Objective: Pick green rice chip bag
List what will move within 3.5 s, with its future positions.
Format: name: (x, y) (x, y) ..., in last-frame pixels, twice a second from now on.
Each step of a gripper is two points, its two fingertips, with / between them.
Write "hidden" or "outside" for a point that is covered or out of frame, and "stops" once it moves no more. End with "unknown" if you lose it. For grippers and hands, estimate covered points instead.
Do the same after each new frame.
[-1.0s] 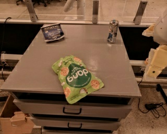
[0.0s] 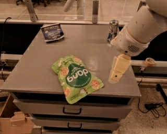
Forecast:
green rice chip bag: (77, 78) (77, 78) (77, 78) (77, 78) (77, 78) (77, 76) (77, 72) (78, 69)
robot gripper: (112, 82)/(111, 43) (108, 82)/(109, 44) (96, 81)/(104, 48) (80, 76)/(95, 51) (69, 74)/(85, 53) (63, 72)/(79, 55) (65, 67)/(74, 56) (66, 63)/(71, 58)

